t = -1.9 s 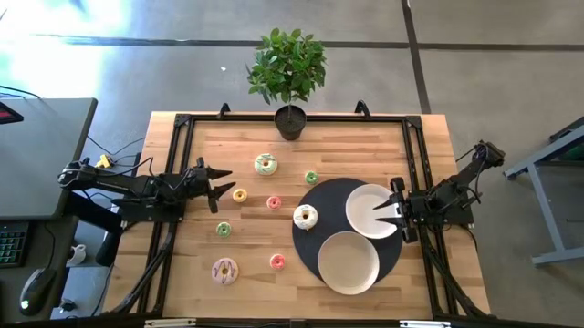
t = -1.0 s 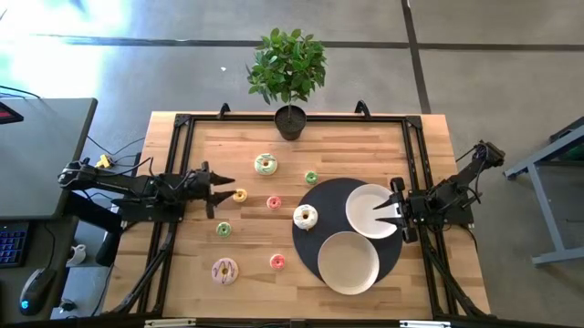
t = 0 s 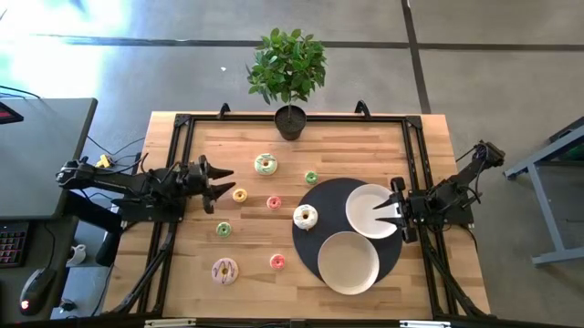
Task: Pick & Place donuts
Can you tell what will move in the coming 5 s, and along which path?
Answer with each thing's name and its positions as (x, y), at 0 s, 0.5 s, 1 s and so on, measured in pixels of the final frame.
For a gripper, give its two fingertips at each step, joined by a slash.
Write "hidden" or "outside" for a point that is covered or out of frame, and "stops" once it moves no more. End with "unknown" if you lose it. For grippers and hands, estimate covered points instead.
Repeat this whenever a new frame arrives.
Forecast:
mint-iced donut: (266, 164) (266, 164) (266, 164) (266, 164) (266, 164) (266, 164) (293, 164) (321, 174) (342, 191) (349, 196) (356, 202)
robot's left gripper: (234, 173)/(236, 183) (233, 169)/(235, 180) (232, 165)/(234, 176) (238, 163)/(241, 174) (258, 165)/(264, 174) (268, 165)/(273, 173) (284, 168)/(285, 168) (327, 180)/(327, 182) (354, 194)/(354, 196) (363, 204)/(364, 206) (361, 205)/(361, 210)
robot's right gripper: (375, 218)/(373, 209) (380, 212)/(378, 202) (392, 179)/(393, 169) (351, 172)/(354, 163) (346, 162)/(350, 154) (345, 164)/(350, 156) (345, 165)/(349, 157) (371, 145)/(379, 140) (368, 186)/(370, 178) (375, 191)/(378, 185) (374, 191)/(378, 185)

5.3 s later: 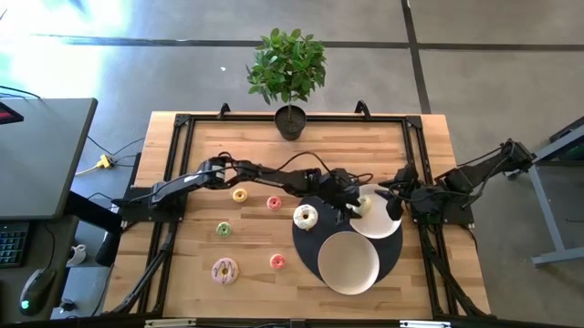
robot's left gripper: (361, 207)/(361, 217) (362, 205)/(362, 215) (364, 200)/(365, 211) (359, 201)/(359, 212) (319, 176)/(321, 188) (278, 168)/(280, 181) (240, 183)/(242, 197) (246, 191)/(248, 204) (246, 197)/(247, 209) stops
robot's right gripper: (374, 190)/(378, 184) (369, 200)/(372, 194) (370, 209)/(373, 204) (366, 201)/(368, 195) (364, 198)/(366, 190) (358, 187)/(360, 180) (335, 190)/(337, 183) (308, 205)/(310, 198) (308, 211)/(310, 205) (306, 215)/(308, 209) (307, 216)/(308, 215)

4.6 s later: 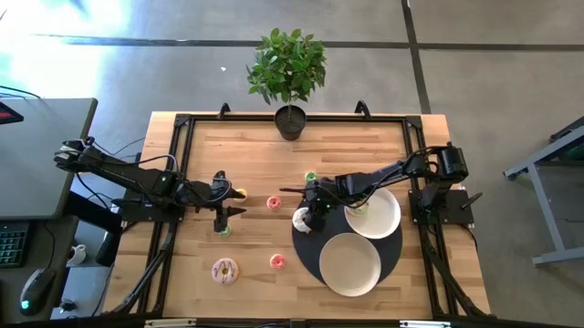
white sprinkled donut: (305, 220) (309, 217) (323, 215) (368, 204) (375, 201) (374, 203) (374, 203) (374, 203) hidden hidden hidden
robot's left gripper: (245, 198)/(247, 210) (245, 198)/(246, 210) (245, 198)/(246, 210) (244, 198)/(245, 210) (244, 198)/(245, 210) (244, 198)/(245, 210) (244, 198)/(246, 210) (244, 200)/(245, 212) (235, 238)/(231, 249) (233, 252)/(227, 264) (229, 256)/(225, 267)
robot's right gripper: (306, 214)/(309, 208) (306, 215)/(306, 215) (327, 206)/(328, 206) (379, 195)/(379, 195) (381, 196)/(382, 196) (380, 202)/(384, 199) (367, 196)/(372, 192) (324, 203)/(325, 197) (309, 219)/(308, 212) (308, 219)/(308, 212) (308, 213)/(308, 206)

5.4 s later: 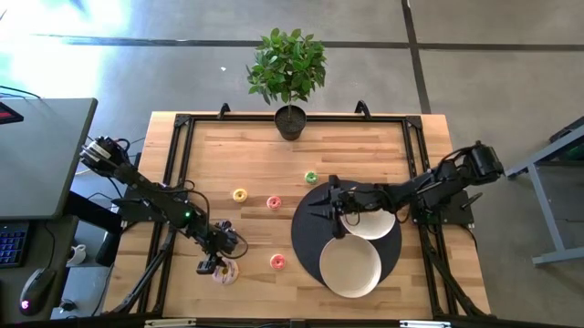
lilac striped donut: (225, 272) (238, 262) (260, 241) (270, 227) (273, 222) (276, 218) (276, 217) (278, 217) stops
robot's left gripper: (230, 255)/(227, 267) (236, 254)/(236, 255) (265, 229)/(265, 229) (270, 213)/(270, 213) (272, 210)/(272, 210) (277, 209)/(277, 209) (277, 209)/(277, 210) (279, 207)/(279, 207) (281, 210)/(281, 211) stops
robot's right gripper: (307, 213)/(307, 206) (307, 207)/(307, 200) (300, 214)/(299, 204) (301, 226)/(298, 216) (293, 227)/(291, 218) (286, 226)/(284, 217) (285, 222)/(282, 214) (286, 219)/(284, 216) (288, 220)/(287, 218) stops

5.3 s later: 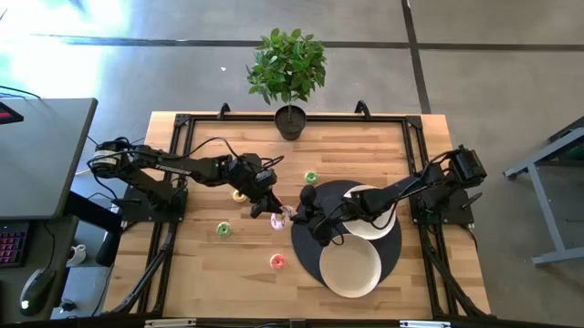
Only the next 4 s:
lilac striped donut: (282, 217) (307, 212) (342, 214) (359, 212) (361, 208) (363, 202) (363, 201) (362, 209) (362, 211)
robot's right gripper: (291, 220)/(291, 220) (310, 214)/(310, 214) (352, 216)/(352, 215) (362, 212)/(362, 211) (363, 208)/(363, 207) (366, 201)/(366, 199) (368, 210)/(368, 205) (368, 223)/(368, 213) (352, 227)/(354, 217)

